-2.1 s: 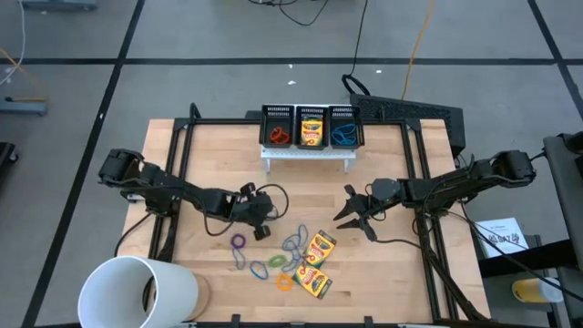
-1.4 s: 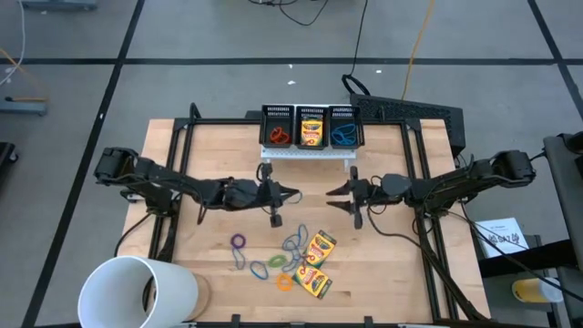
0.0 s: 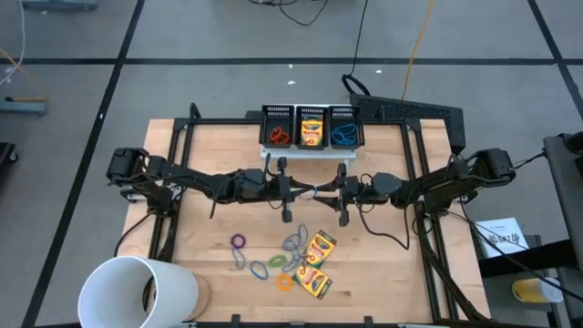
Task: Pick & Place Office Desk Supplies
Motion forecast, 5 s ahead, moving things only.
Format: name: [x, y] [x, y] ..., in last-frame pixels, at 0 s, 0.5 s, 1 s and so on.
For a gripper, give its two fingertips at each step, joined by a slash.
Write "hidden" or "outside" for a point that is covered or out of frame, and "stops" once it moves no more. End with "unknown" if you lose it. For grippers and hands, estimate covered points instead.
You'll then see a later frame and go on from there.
blue rubber band: [308, 193] [310, 192] [317, 193] [331, 156] [341, 131] [344, 128] [345, 128] [343, 133] stops
robot's left gripper: [314, 187]/[314, 188] [313, 187]/[314, 188] [304, 171]/[308, 182] [290, 163]/[295, 176] [289, 165]/[294, 178] [289, 164]/[294, 177] [288, 164]/[294, 177] [288, 163]/[294, 176] [288, 164]/[294, 177] [280, 180]/[284, 193] [290, 204]/[291, 216]
robot's right gripper: [313, 197]/[313, 190] [313, 194]/[313, 194] [314, 194]/[314, 194] [324, 162]/[324, 162] [341, 128]/[341, 128] [344, 127]/[345, 125] [341, 131]/[346, 125] [343, 131]/[347, 125] [341, 135]/[345, 128] [333, 169]/[332, 160] [333, 194]/[329, 185]

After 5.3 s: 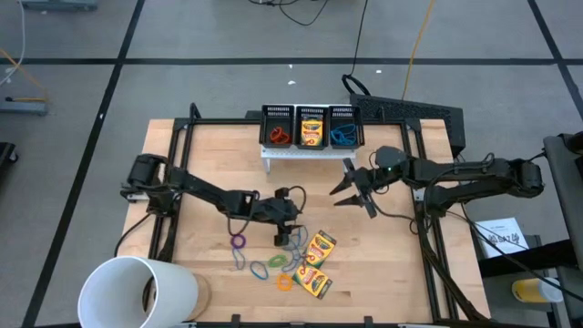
blue rubber band: [302, 236] [302, 236] [302, 236] [303, 235] [304, 222] [309, 200] [313, 194] stops
robot's left gripper: [301, 213]/[301, 226] [302, 220]/[302, 232] [301, 219]/[301, 231] [302, 225]/[302, 229] [306, 214]/[306, 214] [312, 191]/[312, 192] [313, 185]/[314, 186] [318, 187]/[319, 188] stops
robot's right gripper: [334, 204]/[330, 195] [337, 210]/[332, 201] [336, 210]/[332, 201] [333, 204]/[330, 195] [333, 204]/[330, 195] [333, 202]/[330, 193] [325, 201]/[323, 191] [322, 200]/[319, 190] [322, 203]/[320, 193] [319, 203]/[316, 193] [318, 198]/[318, 197]

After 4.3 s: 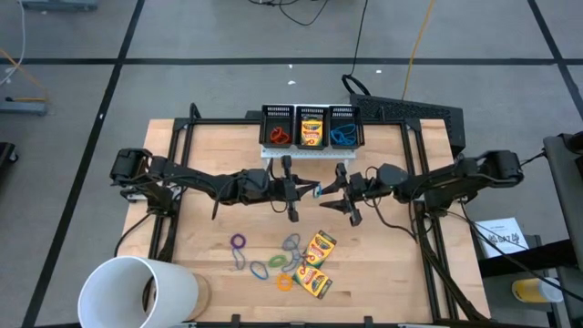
blue rubber band: [317, 190] [317, 192] [317, 193] [317, 192] [321, 174] [330, 154] [342, 135] [347, 128] stops
robot's left gripper: [319, 184]/[319, 185] [319, 184]/[319, 185] [319, 182]/[319, 183] [312, 176]/[316, 192] [288, 175]/[290, 195] [267, 167]/[273, 182] stops
robot's right gripper: [320, 204]/[317, 194] [318, 200]/[317, 196] [317, 197]/[317, 196] [317, 196]/[317, 196] [320, 178]/[320, 178] [327, 144]/[327, 144] [344, 121]/[344, 120] [341, 125]/[347, 119] [338, 130]/[345, 121] [337, 137]/[343, 129] [339, 137]/[345, 129]

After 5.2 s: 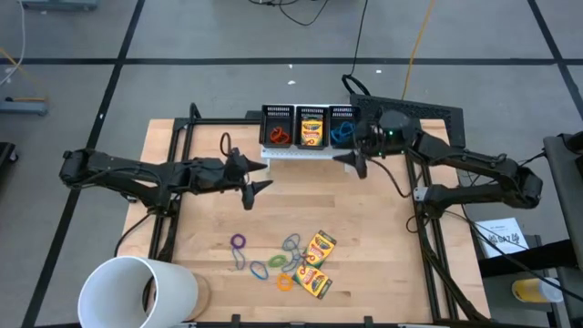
purple hair tie: [238, 241] hidden hidden [238, 241] [239, 241] [242, 240] [262, 221] [286, 194] [288, 168] [284, 144] [281, 125]
robot's left gripper: [267, 166]/[273, 181] [276, 199]/[277, 215] [242, 222]/[248, 235] [229, 225]/[236, 239] [235, 231]/[239, 240] [240, 234]/[240, 235] [260, 215]/[261, 215] [288, 189]/[288, 190] [285, 149]/[286, 150] [273, 112]/[274, 112] [279, 120]/[281, 122]
robot's right gripper: [334, 156]/[335, 146] [336, 197]/[331, 184] [342, 223]/[335, 211] [342, 223]/[335, 212] [342, 223]/[335, 212] [342, 223]/[335, 212] [342, 223]/[334, 211] [342, 223]/[334, 211] [349, 217]/[342, 205] [356, 205]/[351, 192] [356, 205]/[351, 192]

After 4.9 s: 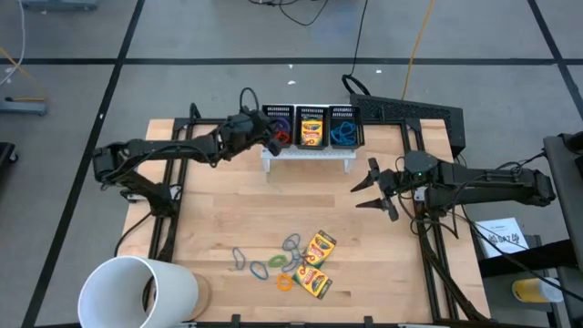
robot's left gripper: [279, 120]/[280, 121] [269, 112]/[272, 114] [272, 115]/[281, 121] [273, 133]/[279, 144] [259, 190]/[262, 201] [267, 209]/[270, 220] [281, 214]/[283, 225] [294, 215]/[296, 225] [302, 231]/[304, 239] [306, 241]/[307, 249] [306, 238]/[308, 246]
robot's right gripper: [356, 205]/[351, 192] [356, 206]/[351, 192] [356, 206]/[351, 192] [356, 206]/[352, 193] [356, 206]/[351, 193] [355, 206]/[351, 193] [346, 219]/[345, 211] [337, 233]/[336, 224] [333, 244]/[333, 236] [329, 253]/[328, 244] [329, 250]/[327, 241]

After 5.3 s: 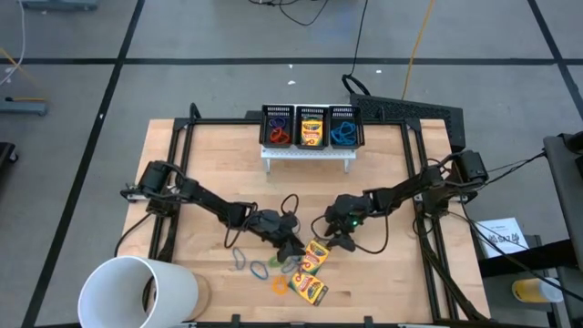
yellow crayon box: [313, 257] [313, 256] [313, 257] [313, 255] [309, 249] [307, 245] [304, 241] stops
robot's left gripper: [304, 248]/[305, 255] [310, 246]/[310, 256] [320, 229]/[320, 241] [322, 212]/[322, 224] [322, 206]/[322, 218] [319, 208]/[320, 219] [313, 209]/[314, 220] [313, 207]/[314, 219] [312, 208]/[313, 219] [301, 226]/[303, 236] [300, 236]/[302, 245]
robot's right gripper: [327, 246]/[325, 237] [324, 242]/[322, 233] [324, 249]/[318, 238] [324, 259]/[315, 245] [318, 246]/[311, 232] [318, 234]/[315, 223] [318, 232]/[315, 224] [316, 227]/[315, 225] [314, 222]/[314, 222] [314, 216]/[314, 215] [316, 220]/[317, 215]

